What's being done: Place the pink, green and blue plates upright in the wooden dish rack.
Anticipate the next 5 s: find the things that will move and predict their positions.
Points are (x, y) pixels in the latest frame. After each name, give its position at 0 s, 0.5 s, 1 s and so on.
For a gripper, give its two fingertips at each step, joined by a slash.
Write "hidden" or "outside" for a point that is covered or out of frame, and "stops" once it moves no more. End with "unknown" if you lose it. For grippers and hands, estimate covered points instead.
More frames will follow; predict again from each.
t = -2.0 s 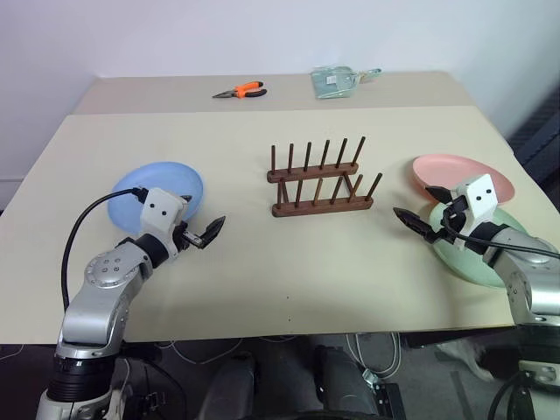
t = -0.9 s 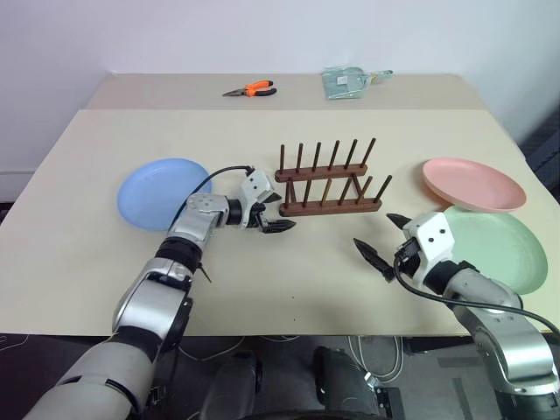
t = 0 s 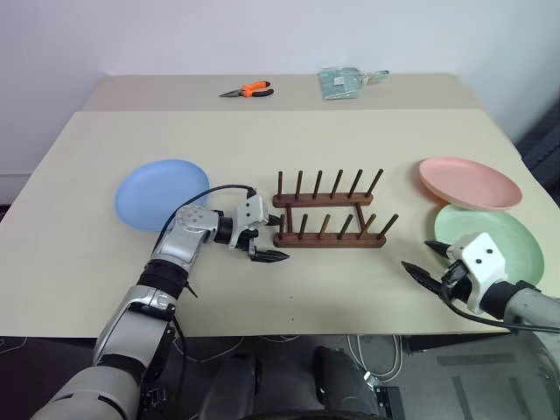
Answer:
wooden dish rack: (330, 212) (331, 209) (331, 193) (329, 183) stops
pink plate: (470, 184) (473, 185) (472, 184) (470, 183) (477, 164) (440, 90) (394, 130) (383, 155) stops
green plate: (488, 248) (491, 249) (489, 248) (487, 246) (486, 245) (486, 243) (490, 246) (493, 246) (507, 239) (519, 247) (522, 249)
left gripper: (284, 220)/(291, 256) (284, 247)/(287, 254) (298, 231)/(301, 234) (305, 228)/(307, 231) (303, 230)/(304, 233) (302, 229)/(304, 231) (307, 228)/(309, 230) (309, 230)/(311, 233) (318, 234)/(319, 238) stops
right gripper: (401, 261)/(423, 241) (375, 245)/(383, 241) (400, 219)/(407, 214) (451, 204)/(457, 195) (461, 195)/(466, 191) (424, 127)/(430, 125) (390, 143)/(395, 140) (455, 163)/(485, 156) (443, 247)/(463, 240) (462, 242)/(475, 236) (471, 236)/(480, 231)

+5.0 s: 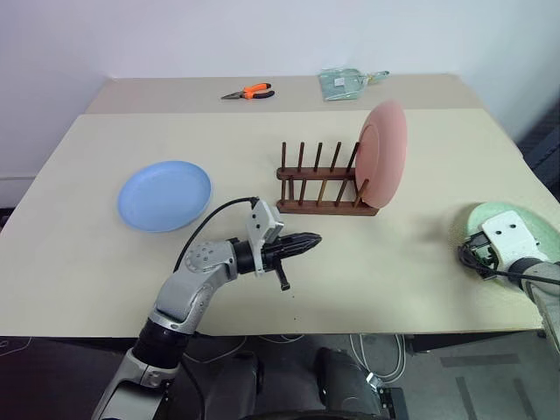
pink plate: (382, 154) (380, 154) (382, 155) (379, 154) (376, 153) (370, 152) (386, 155) (387, 156) (374, 151) stops
green plate: (522, 251) (531, 222) (415, 109) (353, 104) (340, 134) (329, 151) (342, 153) (342, 153) (332, 151) stops
blue plate: (165, 196) (163, 196) (165, 195) (162, 196) (159, 197) (153, 199) (167, 188) (185, 158) (254, 108) (251, 91) (275, 82)
left gripper: (320, 234)/(322, 238) (317, 235)/(318, 239) (294, 225)/(295, 228) (284, 221)/(286, 224) (282, 221)/(284, 225) (173, 169)/(207, 172) (105, 185)/(115, 198) (137, 170)/(143, 175) (193, 96)/(198, 102) (75, 12)/(82, 13) (193, 196)/(220, 204)
right gripper: (470, 237)/(479, 233) (482, 219)/(492, 213) (408, 76)/(415, 73) (357, 57)/(367, 55) (340, 70)/(364, 67) (342, 79)/(389, 39) (274, 175)/(298, 121) (273, 186)/(293, 133) (256, 183)/(255, 152) (239, 149)/(239, 142) (262, 73)/(267, 72)

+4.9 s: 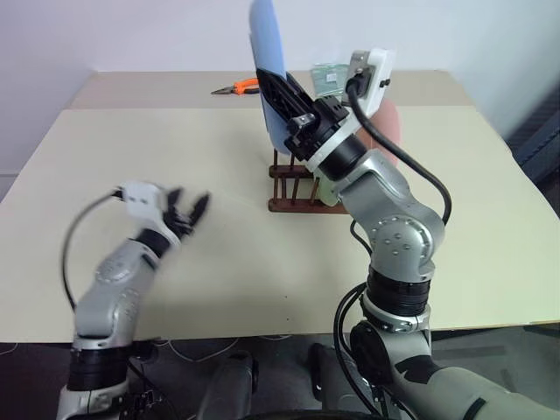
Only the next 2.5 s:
blue plate: (271, 73) (292, 114) (283, 102) (283, 144) (286, 152) (288, 152)
left gripper: (182, 188)/(210, 193) (237, 229)/(258, 246) (242, 233)/(262, 249) (244, 230)/(265, 247) (215, 220)/(237, 235) (194, 212)/(217, 227)
right gripper: (256, 69)/(262, 68) (284, 89)/(289, 87) (279, 66)/(283, 64) (274, 93)/(280, 91) (354, 155)/(372, 142) (413, 208)/(439, 189)

